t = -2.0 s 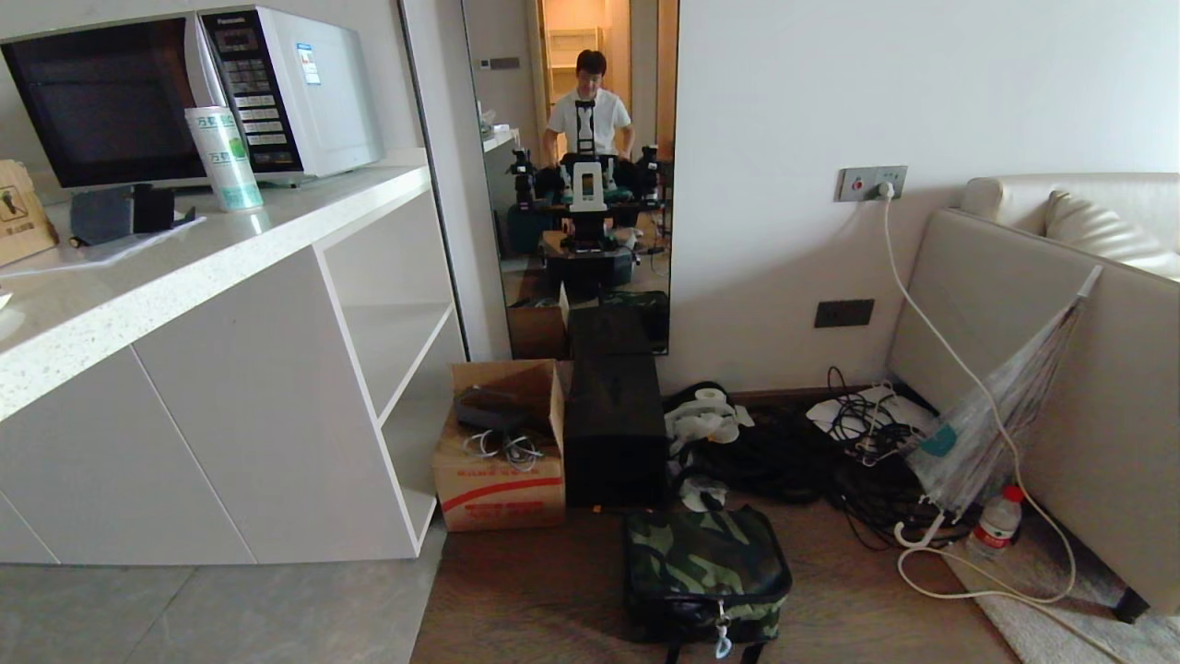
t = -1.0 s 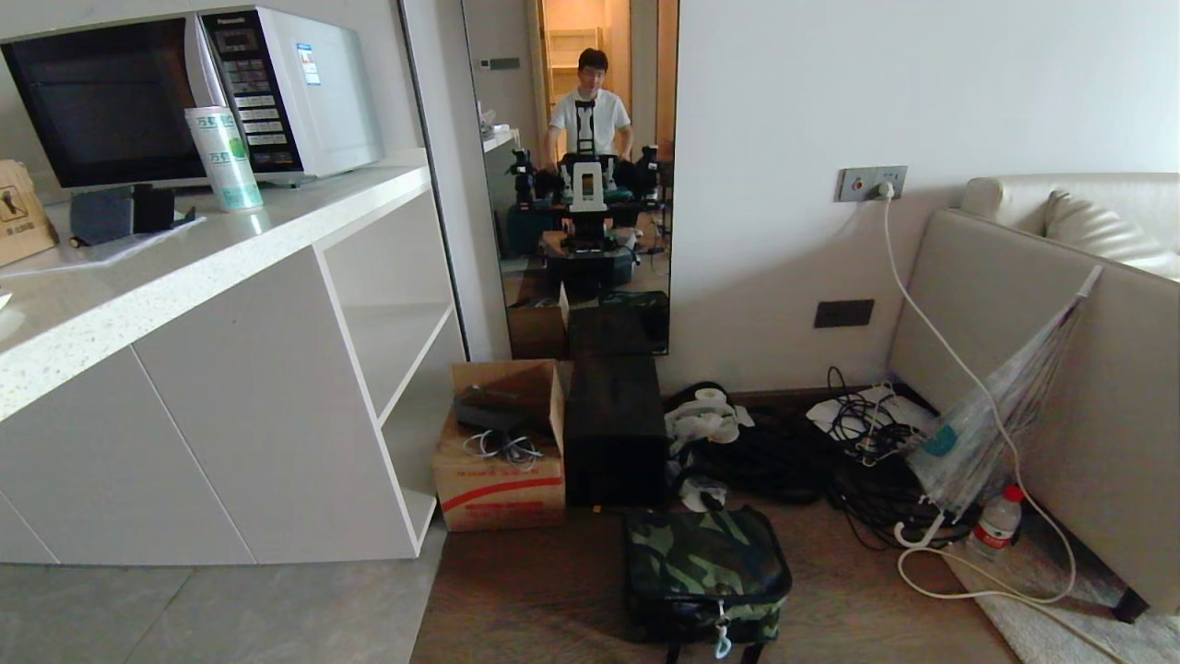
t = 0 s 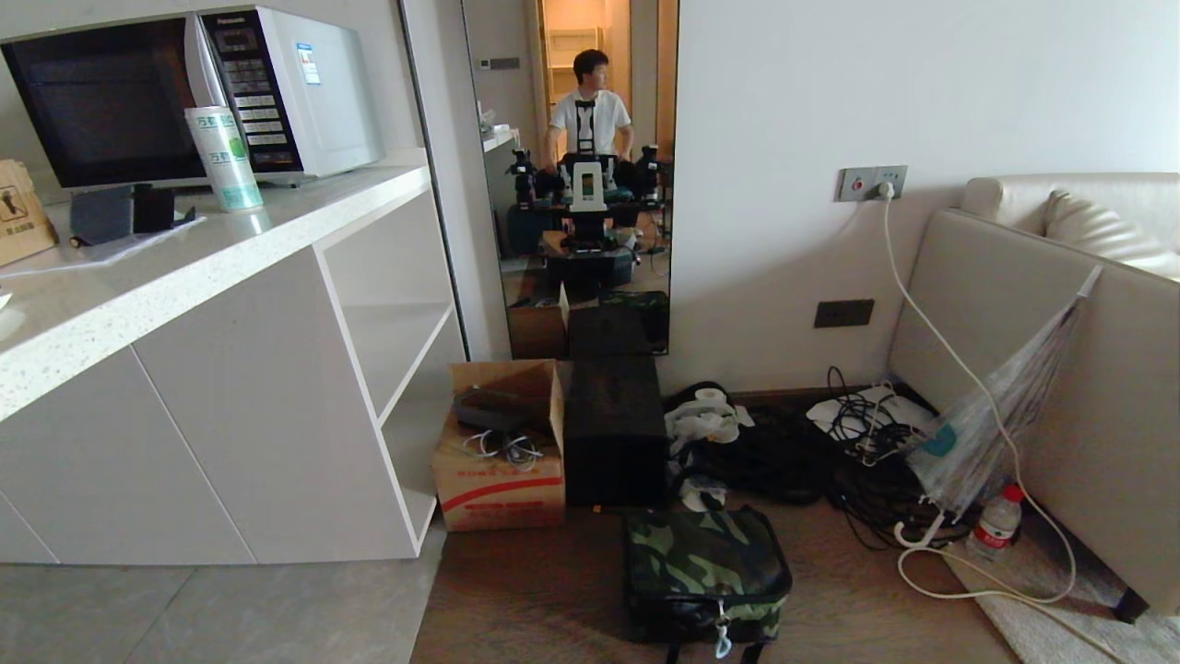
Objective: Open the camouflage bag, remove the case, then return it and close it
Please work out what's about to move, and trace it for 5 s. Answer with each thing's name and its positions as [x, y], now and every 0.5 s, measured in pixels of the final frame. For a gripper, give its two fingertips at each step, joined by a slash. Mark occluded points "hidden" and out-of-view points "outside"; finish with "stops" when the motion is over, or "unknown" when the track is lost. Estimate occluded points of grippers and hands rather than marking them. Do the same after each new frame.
camouflage bag: [706, 575] [706, 575] [706, 575] [706, 559] [708, 531] [710, 502] [714, 474] [718, 449] [723, 423] [730, 398] [738, 374]

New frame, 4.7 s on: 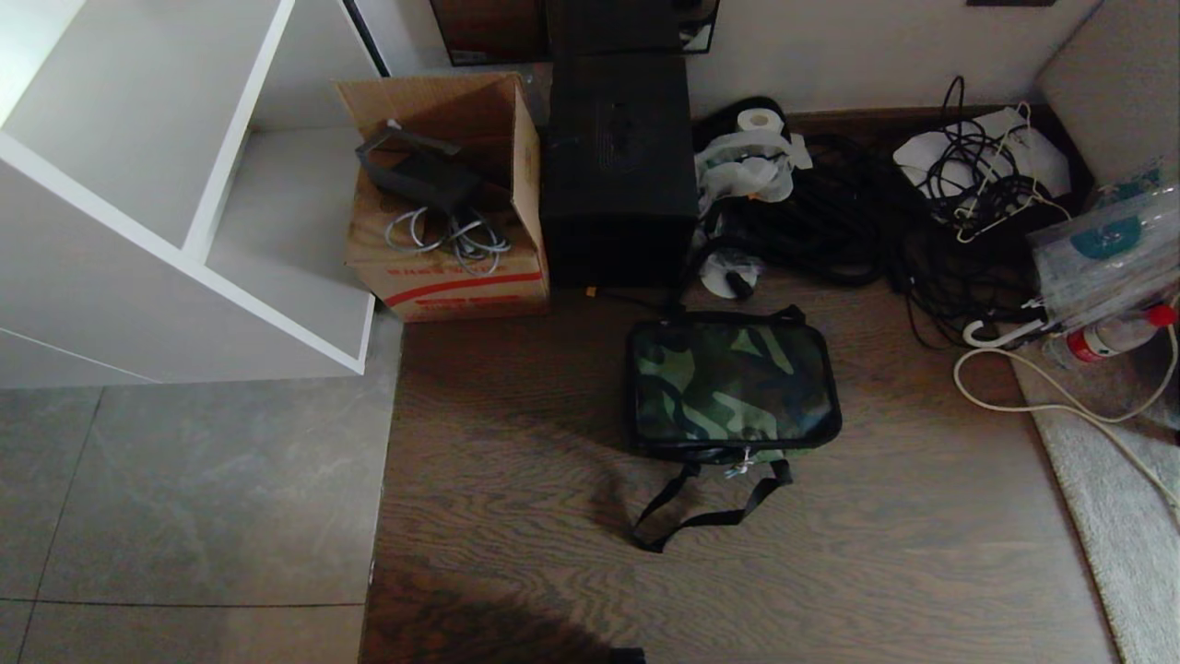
camouflage bag: [732, 389] [741, 367] [754, 341] [761, 330] [761, 330] [761, 330] [761, 330] [761, 317] [760, 301] stops

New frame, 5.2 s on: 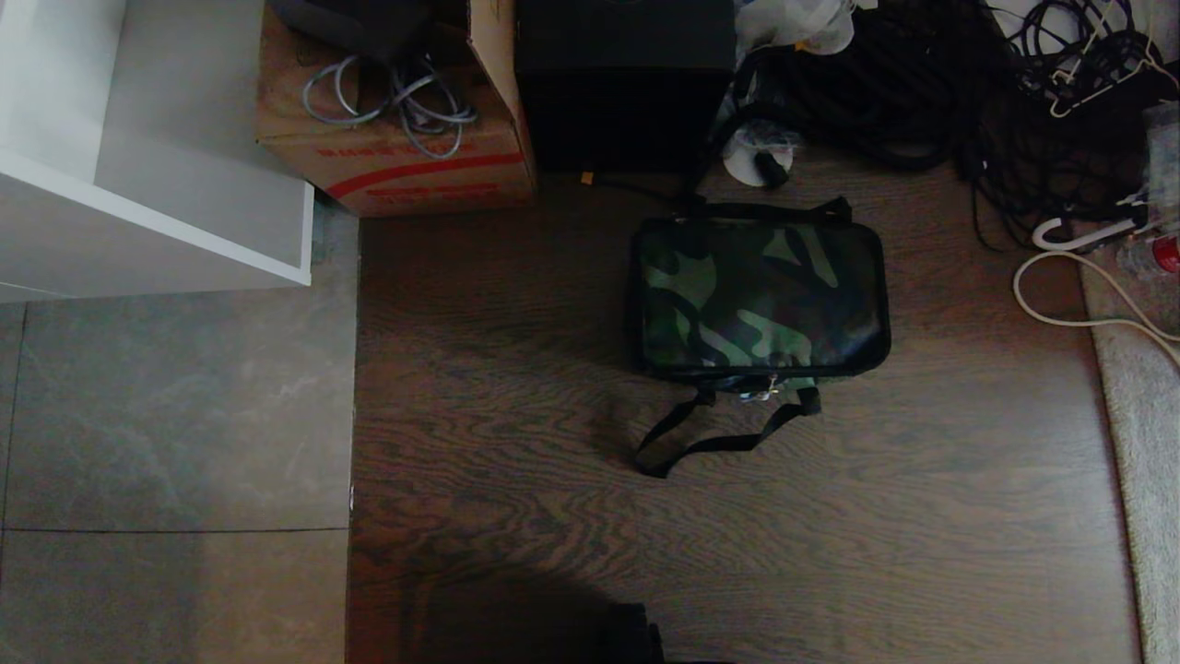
robot's right gripper: outside outside outside [936, 469]/[938, 469] [816, 437]/[817, 437] [784, 418]/[802, 416] [767, 414]/[805, 407] [759, 408]/[807, 405] [750, 383]/[796, 392] [734, 382]/[781, 388] [720, 404]/[772, 397]

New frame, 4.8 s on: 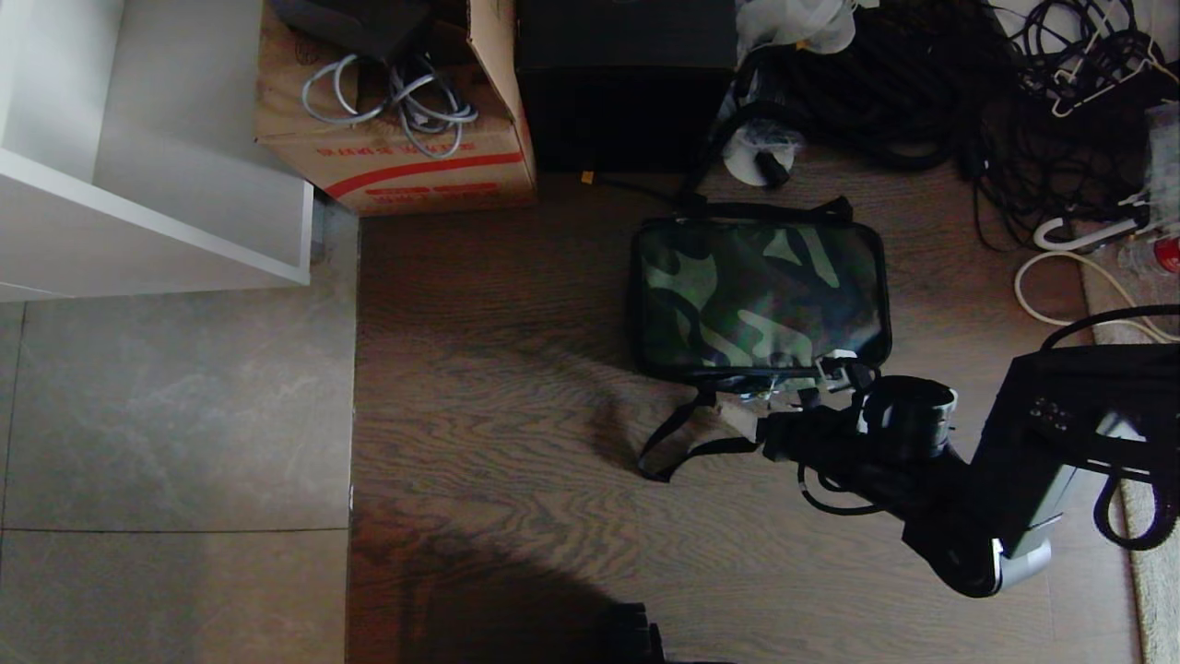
robot's right gripper: [723, 401]/[773, 397] [718, 400]/[772, 390] [718, 386]/[772, 378] [719, 388]/[773, 379] [733, 395]/[767, 389] [750, 392]/[751, 392] [772, 390]/[774, 390] [805, 393]/[806, 393] [793, 407]/[806, 402] [741, 426]/[777, 410] [733, 428]/[780, 404]

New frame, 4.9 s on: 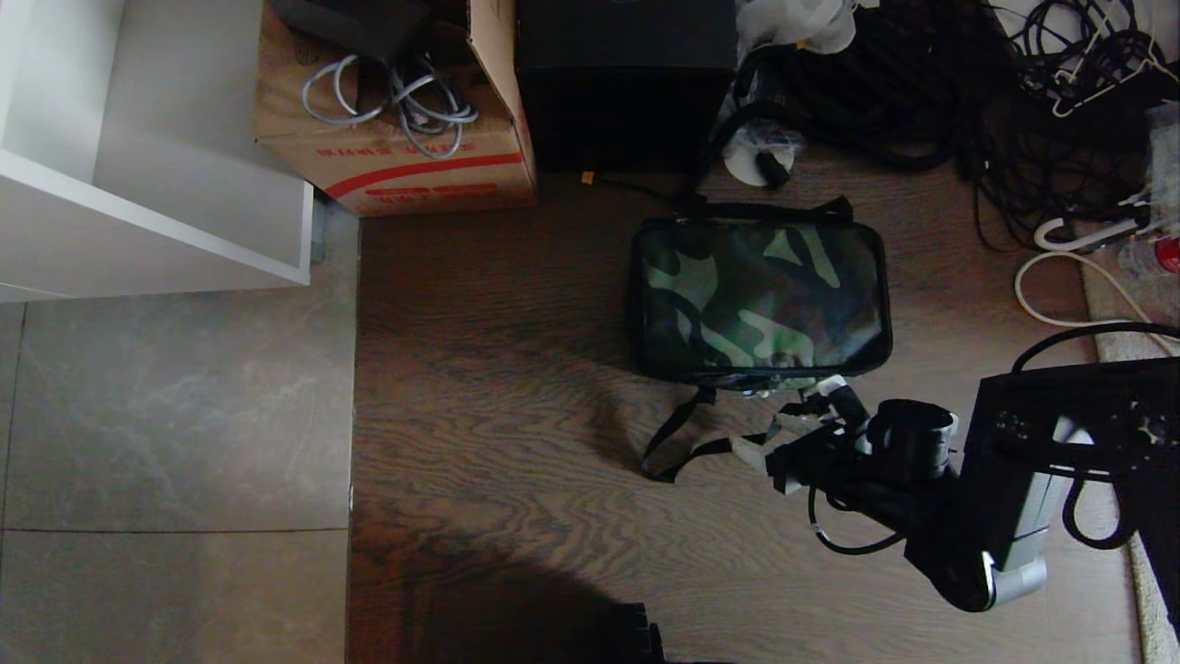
robot's right gripper: [733, 434]/[778, 410] [733, 412]/[783, 387] [734, 408]/[788, 385] [733, 390]/[786, 375] [739, 384]/[781, 373] [759, 380]/[761, 379] [762, 382]/[764, 381] [785, 377]/[787, 376] [798, 375]/[800, 375] [819, 405]/[821, 404] [835, 396]/[837, 395]

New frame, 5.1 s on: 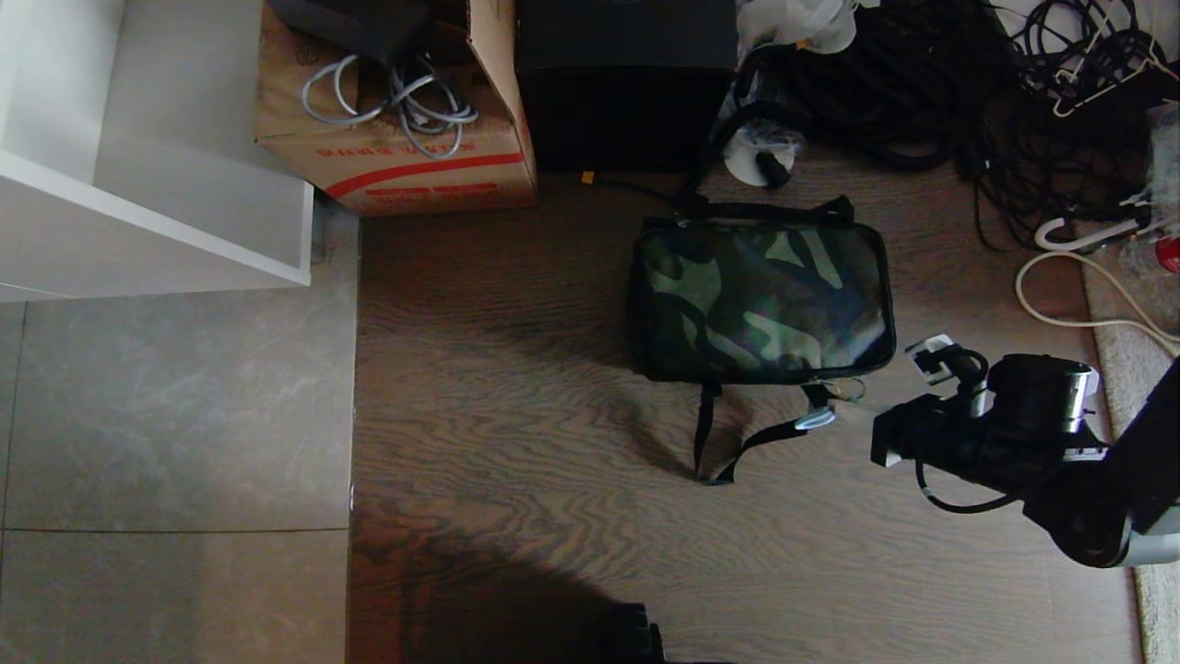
robot's right gripper: [838, 396]/[841, 395] [858, 400]/[860, 399] [873, 397]/[875, 396] [889, 389]/[891, 388] [904, 380]/[906, 380] [914, 365]/[916, 364] [914, 333]/[916, 332] [915, 314]/[917, 314] [906, 293]/[907, 293] [902, 268]/[904, 268] [904, 260]/[906, 260]

